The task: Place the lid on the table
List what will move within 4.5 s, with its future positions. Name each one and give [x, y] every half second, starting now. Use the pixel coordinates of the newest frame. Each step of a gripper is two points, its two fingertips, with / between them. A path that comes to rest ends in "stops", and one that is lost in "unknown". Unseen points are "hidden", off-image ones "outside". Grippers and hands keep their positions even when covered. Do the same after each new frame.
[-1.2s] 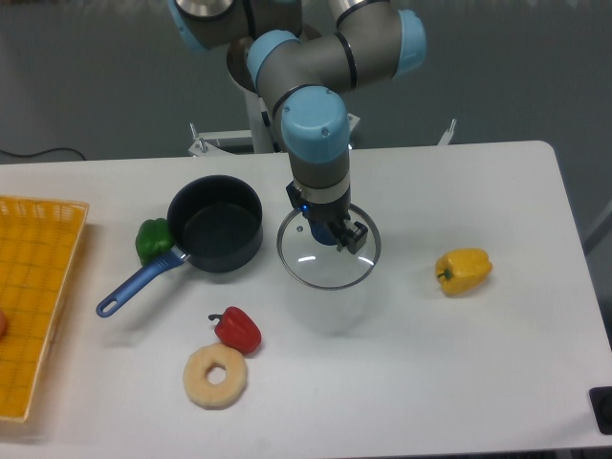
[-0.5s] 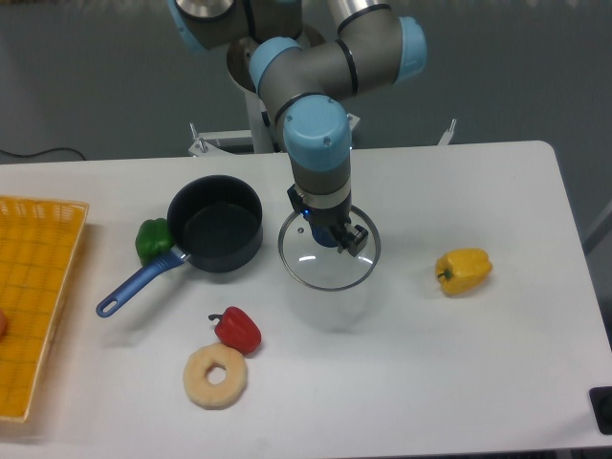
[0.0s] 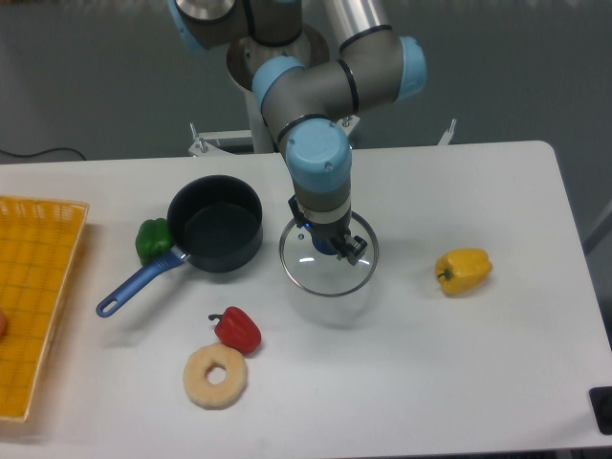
glass lid with blue knob: [329, 252] [332, 258] [329, 263] [326, 266] [324, 268] [322, 269] stops
gripper: [338, 256]/[318, 239] [343, 261]/[323, 244] [340, 266]/[320, 249] [338, 269]/[319, 252] [336, 271]/[317, 254] [332, 274]/[313, 256] [334, 274]/[314, 255] [334, 274]/[312, 255] [335, 276]/[311, 253] [337, 277]/[309, 251]

